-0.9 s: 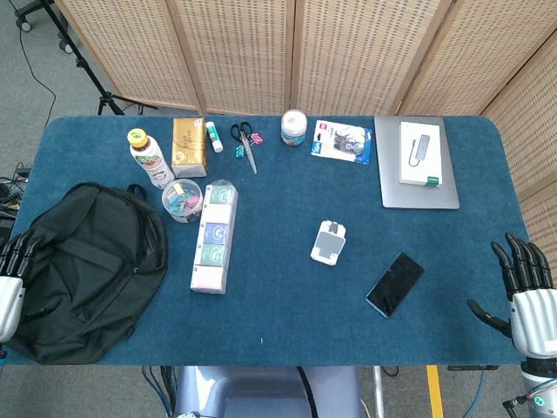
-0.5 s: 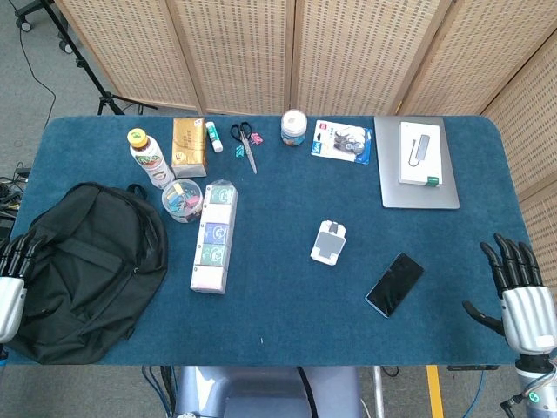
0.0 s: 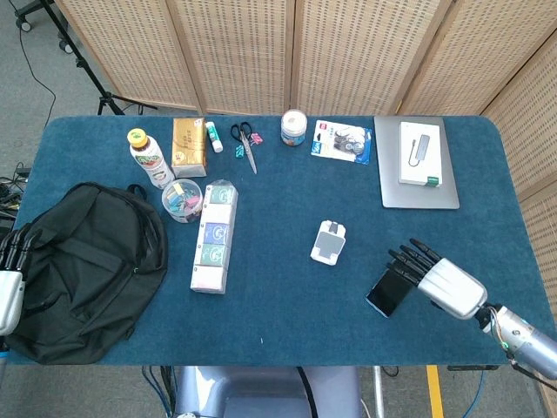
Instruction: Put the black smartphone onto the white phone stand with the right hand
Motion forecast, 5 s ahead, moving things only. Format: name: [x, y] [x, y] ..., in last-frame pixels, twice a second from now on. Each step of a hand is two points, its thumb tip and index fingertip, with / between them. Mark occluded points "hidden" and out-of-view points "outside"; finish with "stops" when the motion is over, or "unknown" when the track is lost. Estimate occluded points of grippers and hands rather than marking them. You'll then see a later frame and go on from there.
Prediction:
black smartphone: [394, 285] [394, 285] [394, 285] [394, 285] [394, 285] [397, 288] [394, 265] [379, 238] [355, 222] [327, 233] [329, 236]
left robot hand: [59, 295]/[40, 232] [64, 291]/[42, 232] [68, 289]/[45, 230] [68, 288]/[46, 230] [68, 287]/[48, 230] [69, 289]/[49, 231] [70, 291]/[50, 232] [65, 297]/[44, 237] [57, 299]/[35, 233] [50, 304]/[33, 230] [49, 302]/[32, 229]
right robot hand: [433, 302]/[388, 265] [417, 295]/[376, 271] [422, 298]/[375, 269] [418, 299]/[373, 271] [415, 301]/[376, 276] [413, 299]/[384, 275] [409, 273]/[383, 253] [392, 251]/[360, 236] [366, 233]/[336, 221] [345, 240]/[307, 230] [347, 241]/[309, 230]

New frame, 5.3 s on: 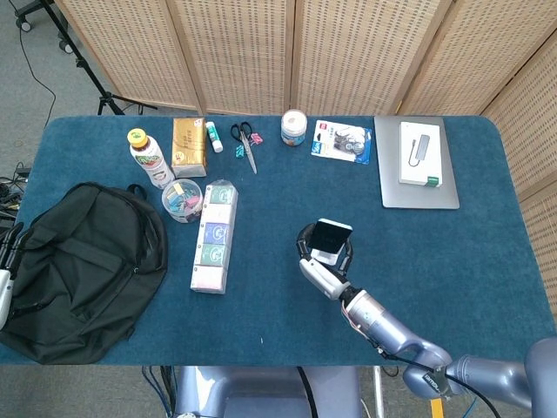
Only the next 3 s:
right robot hand: [348, 241]/[310, 231] [357, 243]/[320, 232] [354, 245]/[318, 233] [352, 246]/[316, 232] [355, 245]/[314, 228] [360, 246]/[316, 226] [366, 248]/[325, 226]

